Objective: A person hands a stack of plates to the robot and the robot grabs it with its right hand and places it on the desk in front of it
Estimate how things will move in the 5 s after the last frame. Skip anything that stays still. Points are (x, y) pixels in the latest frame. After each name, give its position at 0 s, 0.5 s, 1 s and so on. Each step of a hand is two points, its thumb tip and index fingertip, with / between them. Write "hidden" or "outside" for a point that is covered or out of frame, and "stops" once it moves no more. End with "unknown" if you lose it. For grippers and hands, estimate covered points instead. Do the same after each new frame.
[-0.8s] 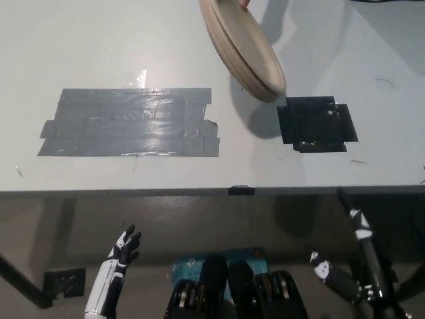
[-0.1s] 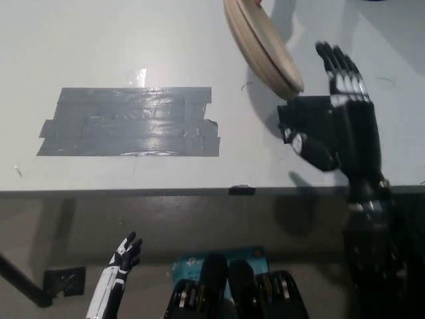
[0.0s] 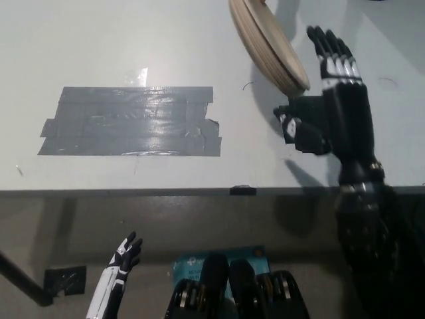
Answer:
stack of beige paper plates: (269, 37) (260, 22) (260, 20) (254, 27) (252, 39) (272, 53) (300, 11) (312, 21) (313, 56) (295, 108) (288, 118)
left robot hand: (130, 251)/(134, 233) (131, 250)/(136, 231) (131, 249)/(136, 230) (131, 246)/(136, 227) (131, 244)/(136, 224) (131, 244)/(136, 225) (131, 243)/(136, 225) (127, 243)/(132, 224) (124, 243)/(128, 224) stops
right robot hand: (276, 110)/(309, 28) (250, 70)/(293, 8) (237, 61)/(272, 0) (227, 67)/(254, 4) (231, 78)/(240, 27) (262, 82)/(264, 52) (285, 27)/(296, 11) (302, 49)/(305, 23) (309, 96)/(303, 61) (291, 140)/(285, 103) (288, 156)/(278, 95)
human hand: (264, 2)/(251, 0) outside outside outside outside (276, 28)/(256, 20) outside outside outside outside outside

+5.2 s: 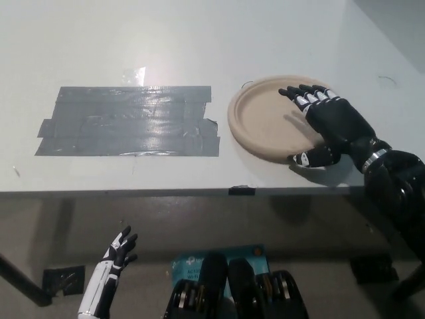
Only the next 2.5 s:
left robot hand: (126, 247)/(129, 227) (126, 248)/(130, 227) (127, 239)/(131, 219) (133, 214)/(137, 196) (134, 217)/(139, 199) (134, 230)/(139, 211)
right robot hand: (288, 158)/(279, 91) (280, 166)/(278, 96) (284, 161)/(289, 90) (325, 170)/(335, 78) (322, 269)/(328, 183) (312, 275)/(326, 225)

